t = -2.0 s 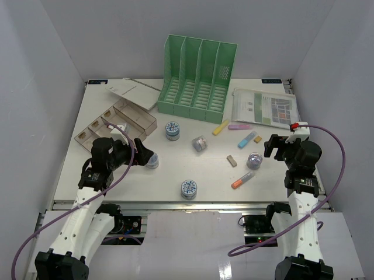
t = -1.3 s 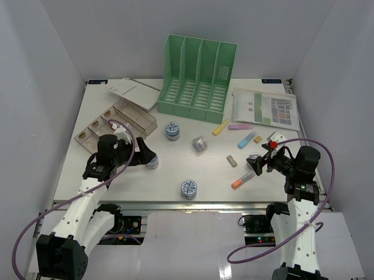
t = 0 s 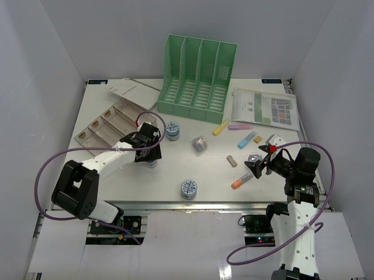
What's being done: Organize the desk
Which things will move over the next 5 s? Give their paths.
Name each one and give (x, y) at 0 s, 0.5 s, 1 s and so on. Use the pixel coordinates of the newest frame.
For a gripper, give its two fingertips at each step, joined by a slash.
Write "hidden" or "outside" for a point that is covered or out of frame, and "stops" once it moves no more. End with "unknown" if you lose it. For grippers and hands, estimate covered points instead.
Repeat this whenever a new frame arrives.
clear jar of pale blue clips: (151, 160) hidden (92, 134) (92, 141) hidden hidden hidden hidden (95, 144) hidden hidden
clear jar of binder clips: (200, 143) (200, 143) (200, 143) (200, 143) (200, 143) (200, 143) (200, 143) (199, 145) (183, 143) (135, 145) (114, 162)
robot's left gripper: (144, 159)/(157, 157) (124, 142)/(138, 137) (84, 140)/(95, 131) (83, 144)/(93, 135) (85, 142)/(99, 129) (127, 137)/(140, 133) (136, 145)/(149, 145) (134, 143)/(147, 144) (128, 140)/(143, 142) (104, 141)/(122, 136) (84, 149)/(102, 137)
robot's right gripper: (245, 161)/(258, 147) (245, 162)/(258, 147) (244, 163)/(258, 148) (244, 163)/(257, 148) (244, 163)/(257, 148) (217, 154)/(227, 140) (195, 143)/(208, 132) (192, 146)/(205, 137) (190, 149)/(197, 142) (133, 139)/(135, 131) (106, 166)/(108, 157)

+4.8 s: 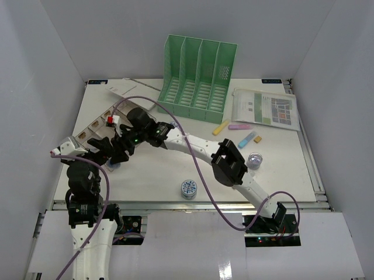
clear jar of binder clips: (114, 162) hidden hidden hidden hidden hidden (107, 155) stops
clear jar of purple clips: (254, 161) (254, 161) (254, 161) hidden hidden (254, 161) (254, 161) (254, 161) (248, 160) (236, 156) (230, 157)
robot's left gripper: (88, 148)/(105, 137) (84, 150)/(101, 138) (83, 151)/(100, 138) (85, 149)/(103, 139) (121, 141)/(136, 138) (166, 152)/(178, 152) (173, 167)/(186, 167) (173, 166)/(186, 166) (170, 164)/(183, 164) (187, 162)/(199, 159) (217, 156)/(229, 154)
robot's right gripper: (111, 162)/(113, 154) (100, 159)/(105, 150) (95, 158)/(104, 144) (104, 155)/(110, 139) (186, 155)/(190, 137) (242, 145)/(259, 137) (244, 154)/(261, 150) (244, 158)/(261, 154) (245, 162)/(256, 159) (232, 156)/(238, 147) (228, 162)/(230, 149)

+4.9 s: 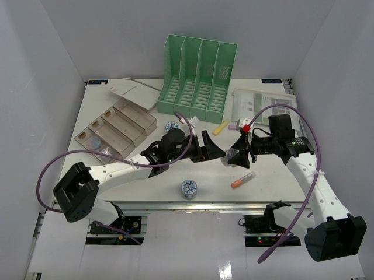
clear jar of purple clips: (230, 157) (229, 158) (229, 159) (227, 158) (199, 150) hidden (98, 144) (99, 145) (99, 145) (100, 147) (100, 149)
robot's left gripper: (213, 155)/(225, 153) (223, 157)/(236, 155) (228, 157)/(238, 156) (227, 158)/(237, 156) (210, 154)/(220, 152) (126, 138)/(138, 131) (88, 146)/(98, 137) (91, 145)/(102, 137) (91, 147)/(101, 140) (94, 149)/(104, 141) (92, 151)/(106, 140)
robot's right gripper: (227, 161)/(230, 149) (228, 163)/(230, 150) (227, 163)/(230, 150) (226, 165)/(231, 147) (228, 163)/(234, 145) (229, 169)/(236, 152) (230, 171)/(238, 153) stops

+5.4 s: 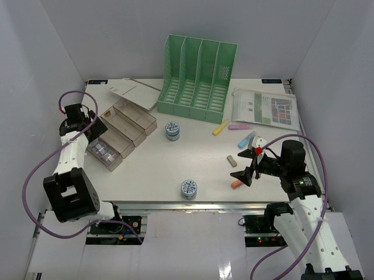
blue tub with patterned lid: (189, 190) (189, 190) (189, 190) (190, 190) (189, 189) (173, 174) (124, 128) (107, 123) (105, 124) (104, 124) (104, 128)
robot's left gripper: (89, 142)/(104, 131) (132, 140)/(146, 135) (173, 172)/(189, 173) (181, 181)/(200, 186) (181, 185)/(199, 190) (171, 174)/(187, 176) (105, 123)/(118, 114) (101, 125)/(113, 117) (96, 126)/(108, 118) (95, 127)/(107, 119) (95, 132)/(107, 124)

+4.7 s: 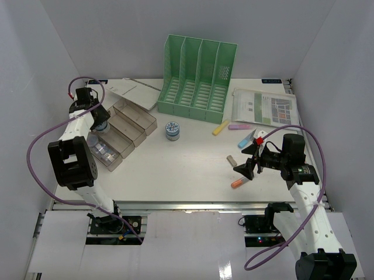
blue tub with patterned lid: (102, 125) (105, 129) (107, 132) (107, 132) hidden (107, 132) stops
blue tub with patterned lid: (172, 131) (172, 131) (172, 131) (172, 131) (172, 131) (172, 131) (172, 131) (172, 131) (169, 134) (142, 138) (121, 141)
robot's left gripper: (94, 127)/(106, 119) (96, 132)/(107, 124) (96, 132)/(110, 123) (103, 125)/(118, 115) (152, 128)/(159, 131) (157, 149)/(162, 163) (151, 145)/(160, 158) (144, 140)/(157, 152) (137, 138)/(152, 147) (113, 133)/(133, 138) (101, 134)/(123, 135)
robot's right gripper: (233, 167)/(241, 151) (233, 167)/(241, 151) (233, 167)/(241, 151) (233, 168)/(241, 151) (233, 166)/(239, 150) (209, 159)/(211, 142) (181, 146)/(185, 130) (170, 137)/(178, 124) (167, 135)/(174, 126) (133, 144)/(136, 131) (115, 147)/(118, 134)

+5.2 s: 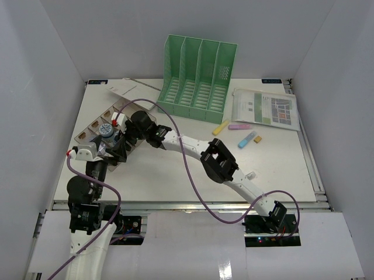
yellow highlighter: (221, 127) (221, 127) (221, 127) (221, 127) (221, 127) (221, 127) hidden hidden (193, 130) (138, 117) (126, 119)
robot's left gripper: (101, 134)/(123, 135) (104, 134)/(126, 137) (132, 135)/(148, 146) (179, 154)/(190, 158) (207, 128)/(218, 134) (213, 124)/(222, 130) (218, 127)/(224, 132) (215, 135)/(219, 139) (186, 132)/(190, 134) (133, 119)/(137, 117) (123, 120)/(127, 116)
robot's right gripper: (117, 145)/(121, 133) (118, 145)/(123, 129) (168, 146)/(168, 127) (233, 142)/(243, 130) (251, 142)/(260, 135) stops

